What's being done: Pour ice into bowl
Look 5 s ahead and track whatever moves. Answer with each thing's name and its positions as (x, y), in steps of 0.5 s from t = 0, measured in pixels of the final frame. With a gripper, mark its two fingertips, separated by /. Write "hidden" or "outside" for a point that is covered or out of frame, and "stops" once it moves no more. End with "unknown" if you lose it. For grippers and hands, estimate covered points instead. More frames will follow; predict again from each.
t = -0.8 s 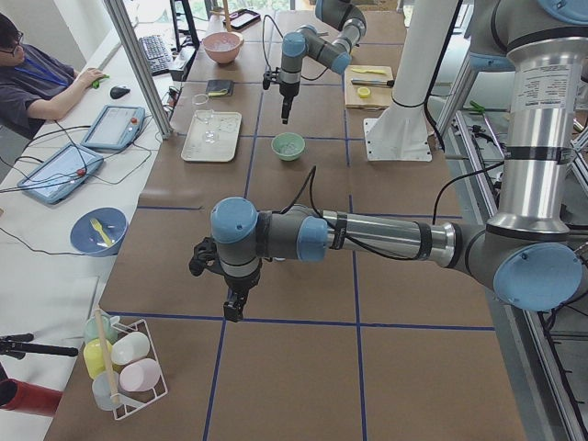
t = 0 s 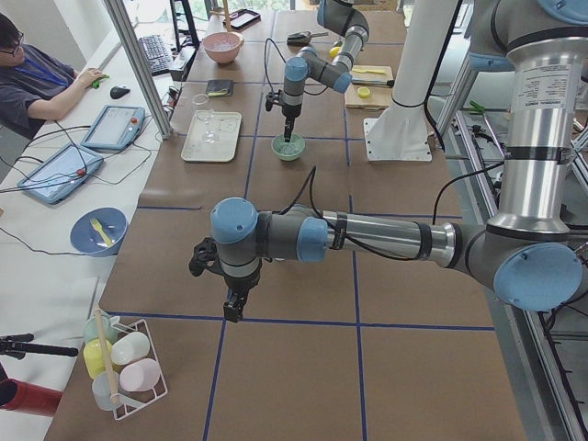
light green bowl: (288, 146) (287, 149) (286, 131) (285, 104) (283, 76) (288, 71) (294, 68) (300, 66) stops
robot's right gripper: (287, 142)/(289, 130) (288, 138)/(288, 137) (288, 127)/(288, 126) (284, 94)/(284, 93) (282, 66)/(282, 66) (292, 57)/(292, 56) (295, 60)/(295, 60) (294, 58)/(292, 55) (290, 45)/(287, 39) (290, 20)/(287, 12) (301, 11)/(300, 4)

